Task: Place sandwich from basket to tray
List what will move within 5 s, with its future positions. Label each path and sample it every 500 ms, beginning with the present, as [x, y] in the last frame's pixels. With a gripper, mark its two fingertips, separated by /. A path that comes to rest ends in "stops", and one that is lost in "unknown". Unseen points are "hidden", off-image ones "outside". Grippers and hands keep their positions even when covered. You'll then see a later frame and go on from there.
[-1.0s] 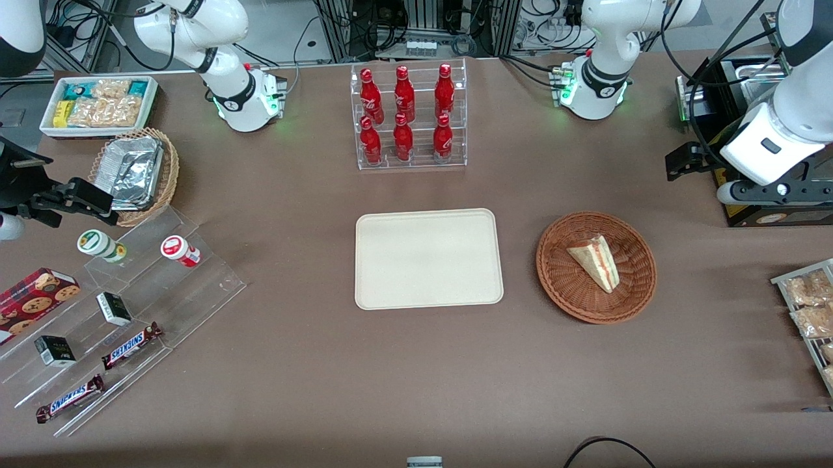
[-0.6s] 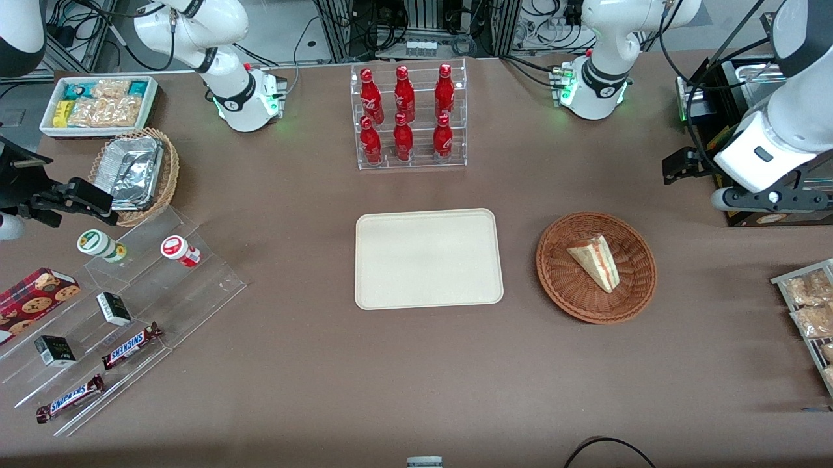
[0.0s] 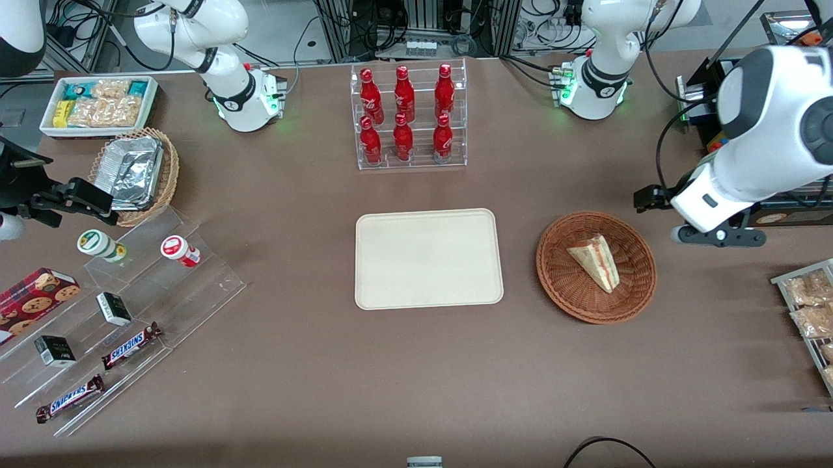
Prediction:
wedge sandwich: [596, 261] [596, 261] [596, 261] [596, 261] [596, 262] [596, 263] [596, 264] [585, 262] [567, 258] [547, 255] [504, 256]
gripper: [641, 208]/[688, 210] [621, 224]/[664, 227] [609, 234]/[649, 234] [592, 244]/[626, 232] [585, 253]/[612, 233] [582, 258]/[608, 237] [583, 260]/[602, 244] [589, 254]/[595, 249] [593, 242]/[598, 238] [539, 237]/[544, 235] [485, 242]/[490, 241]

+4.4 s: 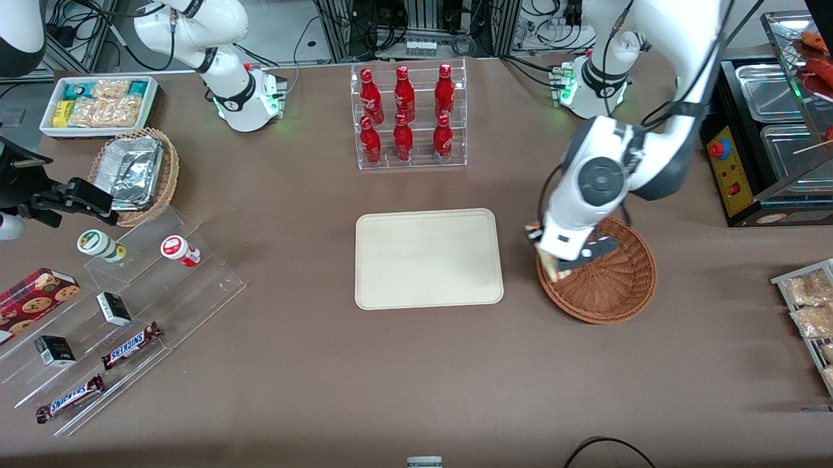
wedge sandwich: [552, 255] [509, 256] [466, 257] [422, 259] stops
gripper: [546, 237]/[552, 235] [492, 242]/[497, 241] [445, 243]/[450, 242] [423, 243]/[428, 242] [414, 246]/[429, 244] [409, 236]/[446, 229] [467, 245]/[508, 236] [536, 242]/[580, 238] [577, 224]/[623, 223] [636, 191]/[685, 192] [668, 157]/[720, 158]

